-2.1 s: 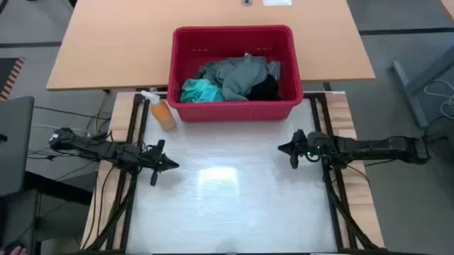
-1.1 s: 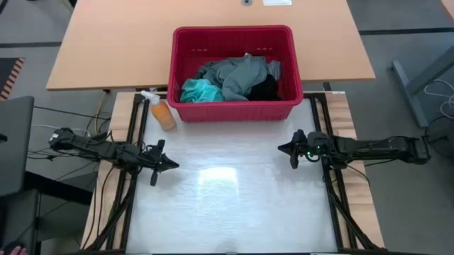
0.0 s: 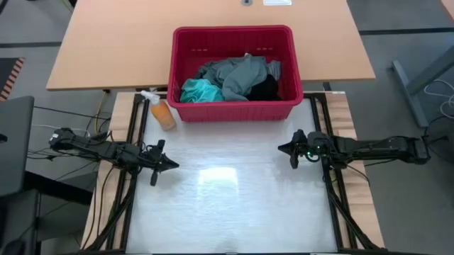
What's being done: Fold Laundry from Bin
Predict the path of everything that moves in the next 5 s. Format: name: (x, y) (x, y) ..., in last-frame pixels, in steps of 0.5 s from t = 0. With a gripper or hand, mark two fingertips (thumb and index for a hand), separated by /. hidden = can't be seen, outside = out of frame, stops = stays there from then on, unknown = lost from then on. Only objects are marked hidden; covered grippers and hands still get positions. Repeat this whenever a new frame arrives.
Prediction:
gray-green pants: (233, 77) (233, 77) (233, 77) (233, 77) (233, 77) (233, 77) (233, 77) (233, 77) (234, 77) (231, 79) (220, 96)
hand on the left: outside outside outside outside outside (199, 250)/(196, 240) (210, 239)/(199, 210) (210, 236)/(199, 210) (208, 243)/(199, 223) (198, 254)/(190, 245) outside
robot's left gripper: (179, 166)/(179, 166) (179, 165)/(179, 165) (177, 139)/(177, 139) (178, 125)/(178, 125) (212, 96)/(212, 96) (226, 68)/(229, 73) (223, 64)/(228, 71) (221, 71)/(225, 76) (229, 69)/(229, 69) (229, 54)/(229, 54) (214, 107)/(214, 107)
robot's right gripper: (277, 149)/(278, 147) (277, 149)/(278, 147) (277, 148)/(278, 147) (274, 136)/(274, 134) (274, 130)/(274, 127) (266, 122)/(266, 120) (262, 125)/(262, 123) (264, 121)/(264, 119) (262, 123)/(263, 121) (263, 125)/(263, 123) (273, 132)/(273, 130)

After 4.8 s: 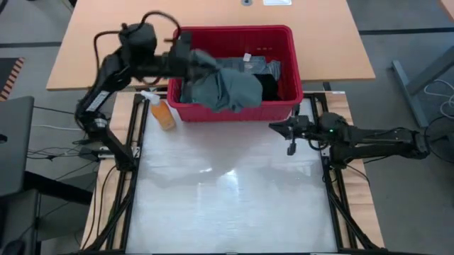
gray-green pants: (222, 84) (216, 115) (211, 131) (209, 137) stops
robot's left gripper: (218, 73)/(218, 73) (201, 172)/(201, 172) (192, 200)/(192, 200) (184, 198)/(184, 198) (173, 197)/(173, 202) (198, 137)/(200, 143) (197, 121)/(197, 127) (206, 125)/(204, 131) (199, 132)/(198, 138) (203, 124)/(202, 130) (204, 119)/(204, 125)
robot's right gripper: (269, 127)/(269, 125) (275, 145)/(275, 143) (275, 160)/(274, 157) (276, 161)/(275, 159) (275, 159)/(274, 156) (270, 158)/(269, 155) (266, 161)/(266, 159) stops

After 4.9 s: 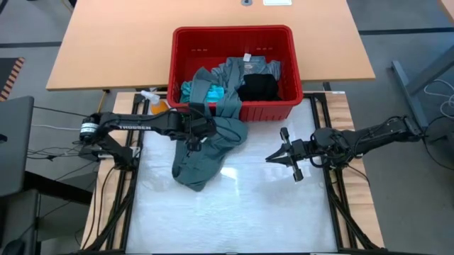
gray-green pants: (209, 139) (211, 140) (214, 142) (216, 149) (209, 160) (209, 162) (210, 160) (215, 165) (220, 170) (218, 166) (216, 163)
robot's left gripper: (203, 121)/(203, 127) (206, 127)/(206, 127) (213, 154)/(213, 154) (198, 200)/(198, 200) (179, 244)/(179, 244) (186, 241)/(186, 241) (189, 245)/(189, 245) (182, 218)/(182, 218) (179, 201)/(179, 201) (181, 200)/(181, 200) (182, 197)/(182, 197)
robot's right gripper: (266, 162)/(265, 159) (266, 162)/(265, 159) (266, 162)/(265, 159) (264, 176)/(262, 173) (256, 200)/(254, 197) (241, 188)/(240, 186) (220, 138)/(220, 138) (239, 171)/(239, 170) (262, 196)/(261, 195) (238, 137)/(239, 136) (238, 133)/(238, 132)

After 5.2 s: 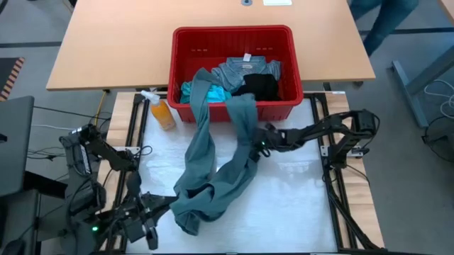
gray-green pants: (216, 163) (219, 181) (218, 181) (219, 180) (219, 180) (222, 180) (228, 181) (234, 181) (242, 200) stops
hand on the right: outside (375, 10)/(369, 11) (404, 88)/(395, 87) (416, 138)/(409, 133) (431, 173)/(424, 168) outside outside outside outside outside outside
robot's left gripper: (178, 200)/(178, 200) (174, 198)/(174, 198) (173, 196)/(173, 196) (182, 173)/(182, 173) (186, 166)/(186, 166) (186, 166)/(186, 166) (186, 167)/(186, 167) (195, 173)/(195, 173) (198, 171)/(198, 171) (197, 176)/(197, 176) (211, 170)/(211, 170)
robot's right gripper: (253, 143)/(253, 143) (267, 181)/(267, 180) (247, 149)/(247, 148) (216, 138)/(216, 135) (212, 129)/(210, 125) (204, 124)/(202, 121) (221, 135)/(220, 135) (275, 175)/(275, 175) (271, 205)/(270, 204) (269, 186)/(267, 180) (273, 186)/(269, 176)

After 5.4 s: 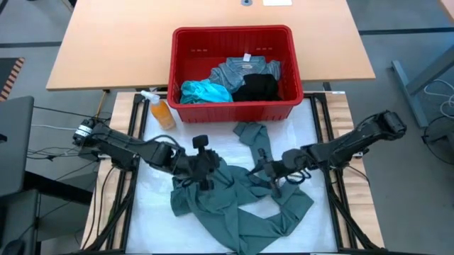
gray-green pants: (240, 199) (240, 199) (240, 199) (240, 199) (241, 198) (241, 198) (244, 197) (254, 195) (254, 193) (255, 185) (256, 176)
robot's left gripper: (221, 161)/(221, 161) (215, 157)/(215, 157) (214, 157)/(214, 157) (213, 158)/(213, 158) (213, 156)/(213, 156) (211, 158)/(211, 158) (222, 175)/(222, 175) (224, 178)/(223, 183) (195, 172)/(195, 180) (195, 173)/(195, 180) (200, 159)/(200, 159)
robot's right gripper: (247, 188)/(244, 177) (217, 190)/(216, 178) (204, 188)/(204, 177) (204, 182)/(206, 171) (204, 179)/(205, 173) (206, 180)/(206, 179) (247, 184)/(247, 184) (277, 188)/(277, 187) (280, 191)/(280, 191) (278, 187)/(277, 186) (276, 181)/(276, 180)

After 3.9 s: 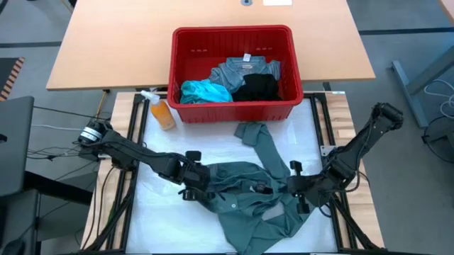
gray-green pants: (254, 195) (255, 186) (256, 178) (257, 169) (262, 116) (258, 177) (254, 176) (249, 174) (245, 174) (241, 174) (238, 175)
robot's left gripper: (201, 171)/(200, 179) (194, 175)/(194, 182) (198, 166)/(198, 166) (197, 107)/(197, 107) (204, 54)/(204, 54) (201, 146)/(201, 146) (198, 182)/(198, 182) (195, 164)/(195, 164) (207, 101)/(207, 101) (183, 147)/(183, 147) (180, 160)/(180, 160)
robot's right gripper: (280, 192)/(280, 191) (278, 188)/(278, 187) (277, 183)/(277, 183) (285, 143)/(285, 142) (302, 102)/(302, 101) (300, 220)/(300, 220) (268, 217)/(268, 216) (259, 188)/(258, 188) (258, 133)/(258, 132) (246, 216)/(246, 216) (244, 228)/(242, 223)

